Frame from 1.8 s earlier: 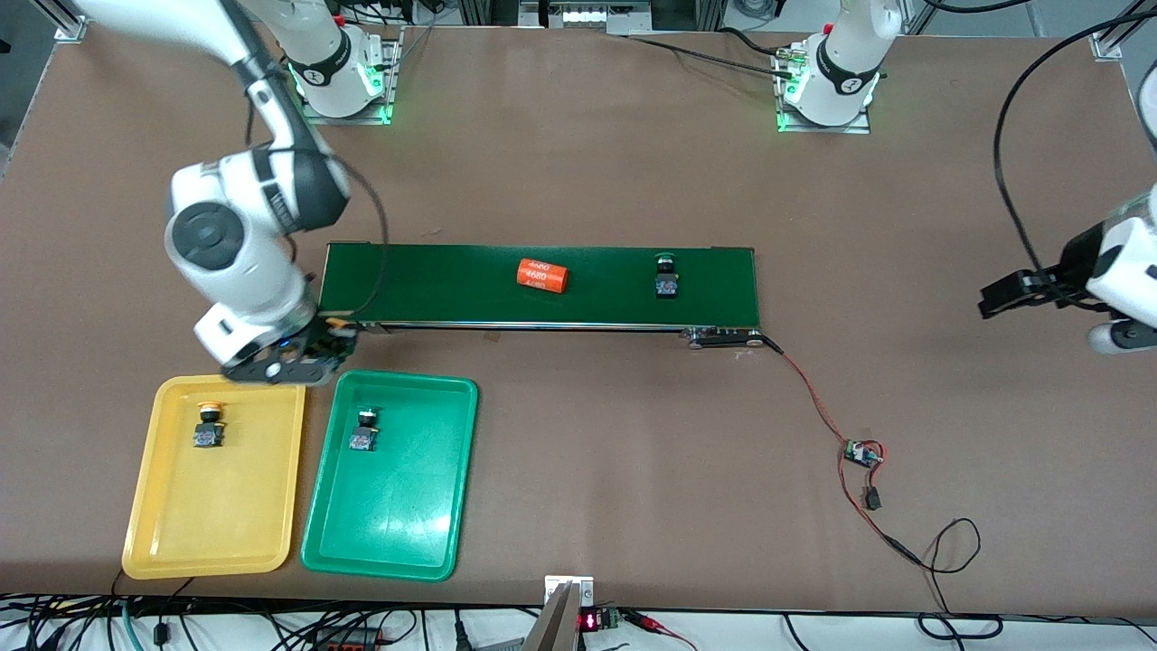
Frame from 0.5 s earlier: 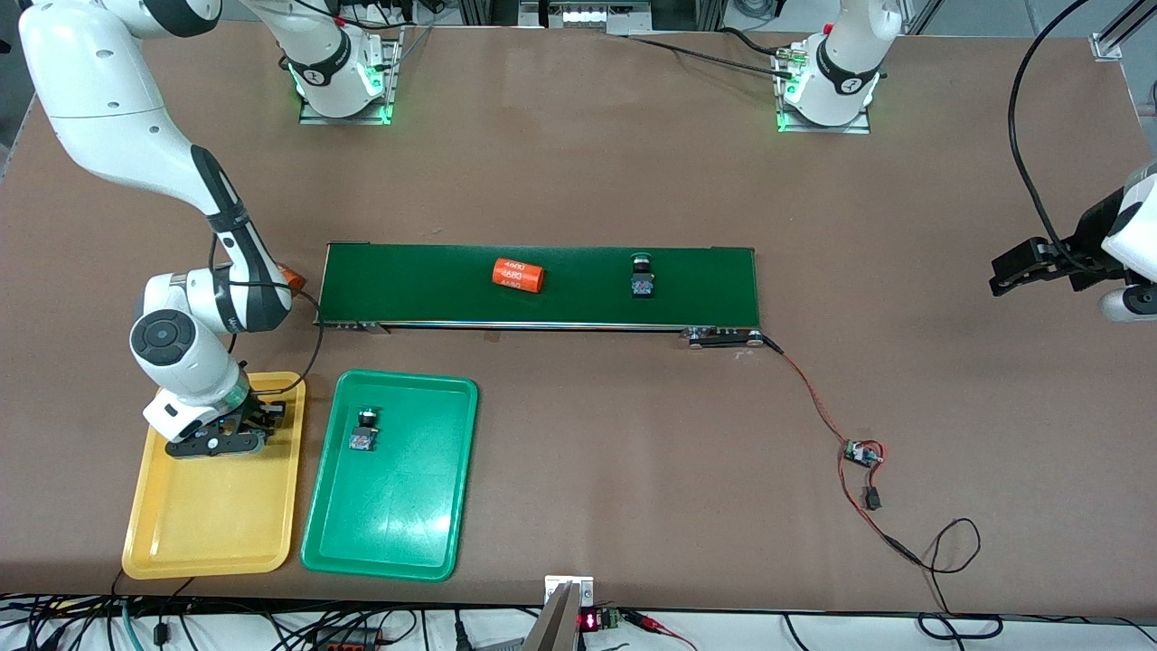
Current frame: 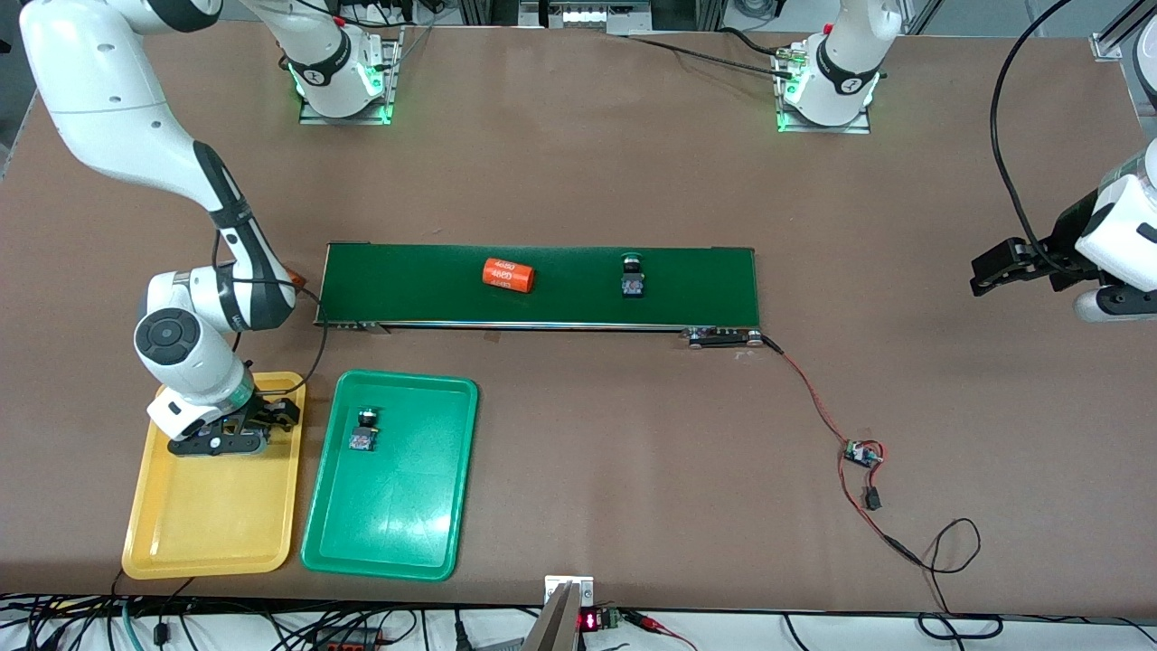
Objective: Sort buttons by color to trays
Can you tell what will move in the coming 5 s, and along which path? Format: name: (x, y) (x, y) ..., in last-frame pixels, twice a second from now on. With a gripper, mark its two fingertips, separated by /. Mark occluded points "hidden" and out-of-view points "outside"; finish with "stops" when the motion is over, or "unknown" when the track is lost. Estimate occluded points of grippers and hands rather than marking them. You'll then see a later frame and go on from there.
orange cylinder: (508, 275) (499, 275) (489, 275) (478, 275) (469, 275) (458, 273) (450, 273) (440, 273) (430, 273) (420, 273) (411, 273)
green-capped push button: (633, 277) (623, 277) (614, 277) (603, 277) (592, 277) (583, 277) (573, 277) (564, 277) (555, 277) (545, 277) (534, 277)
robot's left gripper: (975, 289)/(1048, 285) (976, 289)/(1048, 285) (978, 289)/(1050, 284) (979, 289)/(1051, 284) (979, 289)/(1051, 284) (973, 287)/(1046, 285) (981, 289)/(1054, 285) (980, 289)/(1052, 286) (984, 289)/(1055, 286) (986, 286)/(1058, 283) (997, 263)/(1072, 262)
robot's right gripper: (234, 428)/(284, 427) (286, 373)/(340, 379) (361, 294)/(415, 303) (442, 255)/(492, 264) (485, 249)/(534, 255) (506, 248)/(553, 252) (505, 250)/(552, 255) (502, 250)/(549, 256) stops

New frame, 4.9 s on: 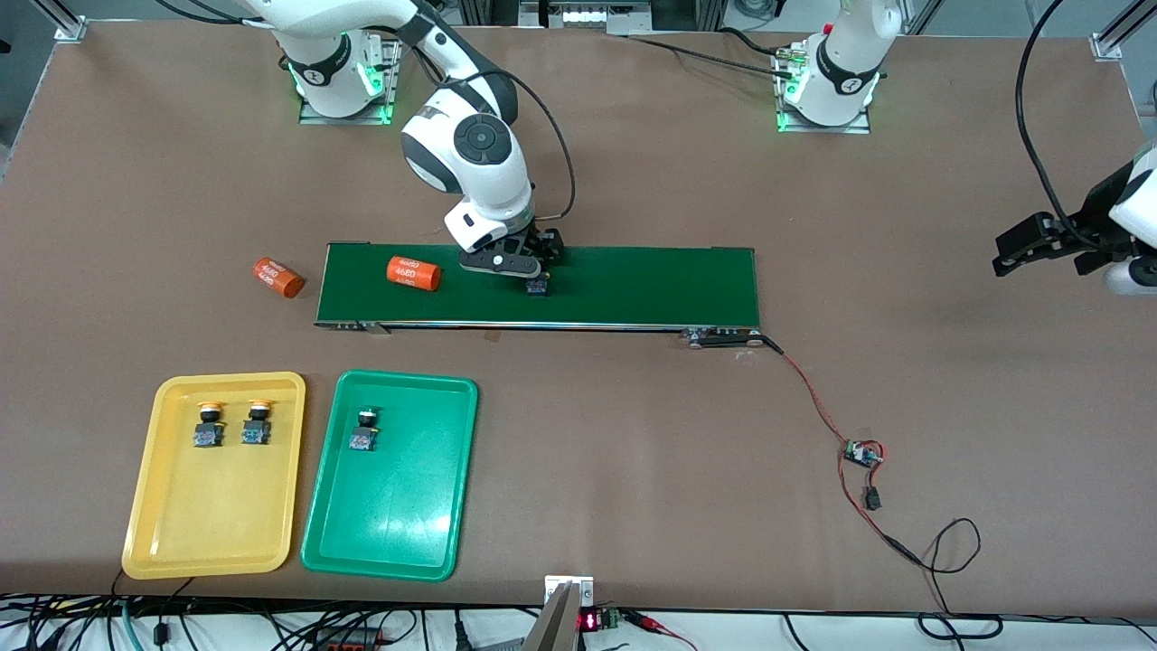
orange cylinder: (414, 273) (404, 273) (394, 273) (385, 271) hidden hidden (354, 269) hidden (336, 269) (327, 270) (313, 269)
green-capped push button: (537, 277) (527, 277) (512, 286) (476, 332) (424, 400) (416, 431) (419, 439) stops
robot's right gripper: (498, 256)/(545, 262) (497, 260)/(543, 265) (502, 277)/(523, 280) (465, 327)/(483, 329) (411, 399)/(429, 401) (411, 426)/(429, 428) (403, 427)/(431, 430) (356, 426)/(409, 433) (259, 370)/(322, 373) (152, 289)/(220, 292) (77, 230)/(147, 235)

